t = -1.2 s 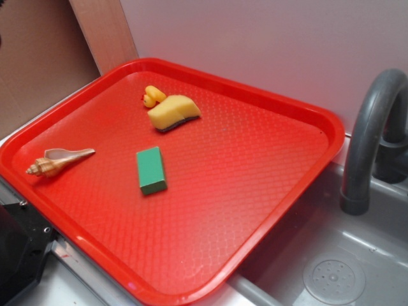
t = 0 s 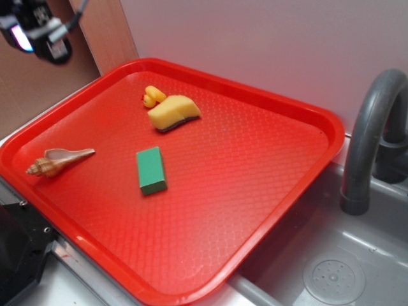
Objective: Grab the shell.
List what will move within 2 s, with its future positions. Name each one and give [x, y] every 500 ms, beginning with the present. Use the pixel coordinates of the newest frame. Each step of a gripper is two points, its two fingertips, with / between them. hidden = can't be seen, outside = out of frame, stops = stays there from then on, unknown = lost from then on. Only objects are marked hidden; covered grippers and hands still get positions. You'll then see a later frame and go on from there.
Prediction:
tan spiral seashell: [58, 161] [58, 161] [58, 162] [57, 160] [54, 127]
robot's right gripper: [36, 49]/[62, 59] [48, 113]/[68, 132] [36, 136]/[57, 160] [47, 153]/[65, 179] [42, 134]/[59, 151]

